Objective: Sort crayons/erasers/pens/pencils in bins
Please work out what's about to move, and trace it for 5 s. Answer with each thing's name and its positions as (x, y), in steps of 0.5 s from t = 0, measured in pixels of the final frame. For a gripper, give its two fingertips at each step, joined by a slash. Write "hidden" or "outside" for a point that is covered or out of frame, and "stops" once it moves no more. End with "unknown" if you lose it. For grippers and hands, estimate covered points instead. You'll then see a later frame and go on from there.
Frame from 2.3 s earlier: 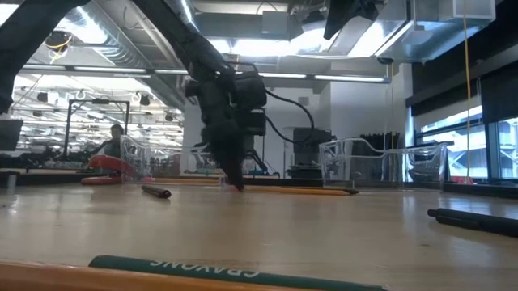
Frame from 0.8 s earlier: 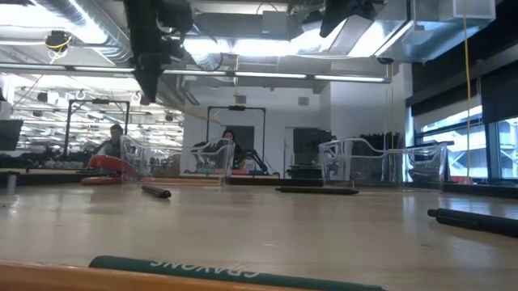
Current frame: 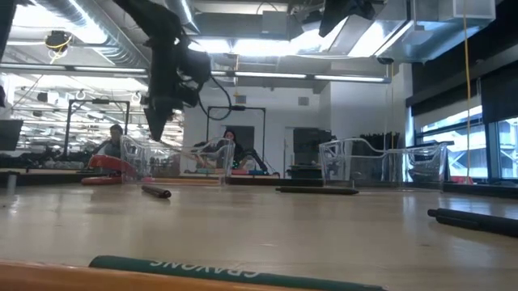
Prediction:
orange pencil: (184, 153) (185, 166) (185, 181) stops
robot's left gripper: (156, 138)/(156, 138) (154, 150)/(155, 151) (154, 149)/(156, 151) (167, 103)/(170, 103) (163, 45)/(163, 39) (156, 28)/(157, 21) stops
robot's right gripper: (320, 35)/(321, 36) (321, 35)/(321, 36) (321, 35)/(321, 36) (322, 39)/(322, 40) (309, 55)/(310, 56) (308, 86)/(311, 92) (305, 159)/(308, 158) (300, 187)/(303, 184) (299, 183)/(303, 179) (300, 184)/(302, 182) (301, 196)/(303, 195)

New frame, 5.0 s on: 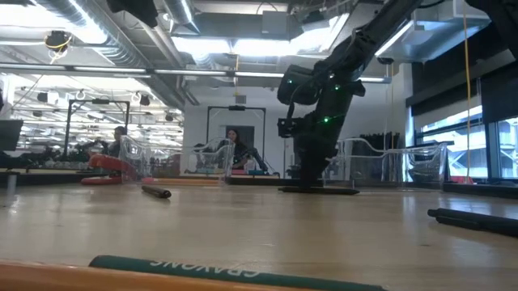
black pen: (319, 190) (317, 188) (313, 179) (306, 122) (321, 104) (352, 118) (372, 134) (374, 154) (377, 173) (379, 185) (379, 185)
robot's right gripper: (301, 196)/(303, 195) (301, 196)/(302, 196) (296, 178)/(297, 178) (284, 118)/(285, 118) (306, 93)/(306, 93) (342, 107)/(342, 106) (359, 145)/(360, 145) (359, 163)/(359, 163) (361, 165)/(362, 164) (360, 118)/(362, 121) (349, 101)/(350, 110)

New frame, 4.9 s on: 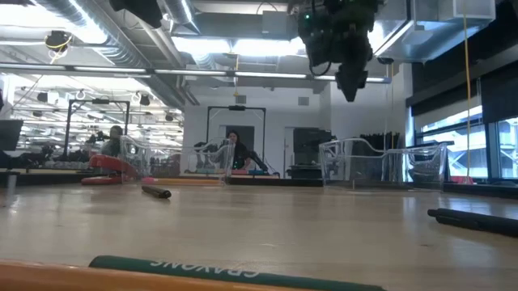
robot's left gripper: (159, 27)/(160, 21) (159, 27)/(160, 21) (158, 30)/(159, 24) (140, 71)/(144, 65) (169, 50)/(175, 38) (150, 68)/(160, 57) (130, 78)/(141, 69) (122, 74)/(128, 63) (99, 72)/(102, 61) stops
robot's right gripper: (350, 91)/(350, 101) (360, 146)/(360, 148) (349, 148)/(349, 146) (364, 62)/(365, 70) outside/(399, 10) outside/(414, 0) outside/(368, 15) (243, 18)/(250, 39) (196, 94)/(205, 102) (171, 146)/(182, 148) (156, 168)/(167, 169)

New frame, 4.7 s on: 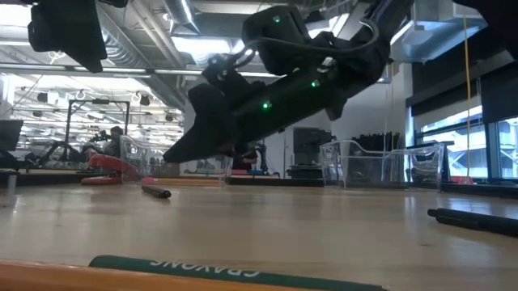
robot's right gripper: (165, 158)/(175, 159) (150, 171)/(162, 172) (169, 192)/(180, 189) (176, 190)/(189, 188) (175, 189)/(188, 187) (170, 181)/(183, 180) (156, 160)/(169, 160) (165, 171)/(179, 173) (166, 185)/(180, 185) (166, 195)/(179, 194) (174, 200)/(178, 199)

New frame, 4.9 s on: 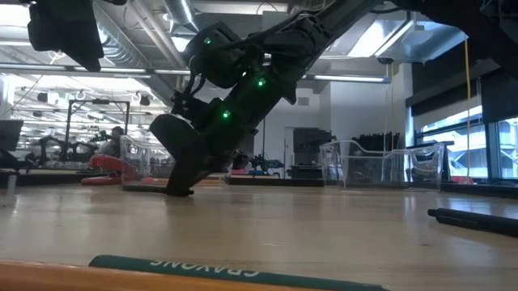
black pen: (158, 190) (161, 190) (164, 190) (168, 190) (174, 190) stops
robot's right gripper: (171, 198)/(178, 198) (174, 202)/(177, 202) (176, 195)/(179, 195) (183, 192)/(186, 193) (192, 177)/(194, 178) (197, 162)/(198, 162) (198, 146)/(205, 150) (199, 166)/(209, 168) (192, 168)/(201, 170) (186, 190)/(197, 192) (191, 200)/(203, 202)

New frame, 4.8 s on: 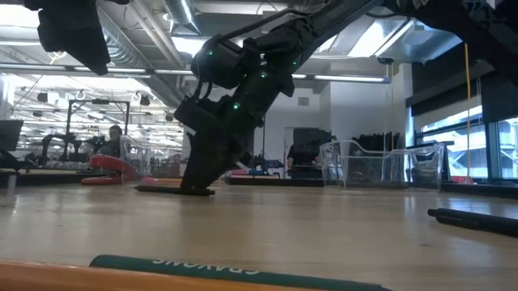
black pen: (175, 190) (175, 190) (175, 190) (174, 190) (172, 190) (174, 190) (181, 190) (187, 189) stops
robot's right gripper: (187, 196)/(198, 198) (196, 192)/(207, 194) (202, 190)/(212, 190) (202, 199)/(211, 197) (207, 200)/(209, 200) (211, 200)/(213, 200) (213, 176)/(214, 177) (215, 174)/(216, 174) (214, 171)/(218, 173) (215, 183)/(222, 184) (214, 194)/(220, 194)

